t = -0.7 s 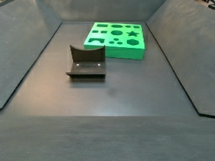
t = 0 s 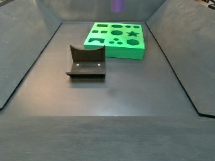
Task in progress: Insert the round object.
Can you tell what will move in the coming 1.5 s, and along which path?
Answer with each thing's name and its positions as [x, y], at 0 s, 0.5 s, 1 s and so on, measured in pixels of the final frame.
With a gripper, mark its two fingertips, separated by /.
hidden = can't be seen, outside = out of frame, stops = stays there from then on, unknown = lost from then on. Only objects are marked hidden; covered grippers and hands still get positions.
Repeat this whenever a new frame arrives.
purple cylinder: [118, 5] [118, 13] [119, 21] [116, 24]
robot gripper: outside [111, 9]/[126, 9] [112, 19]/[127, 19] [109, 22]/[123, 22]

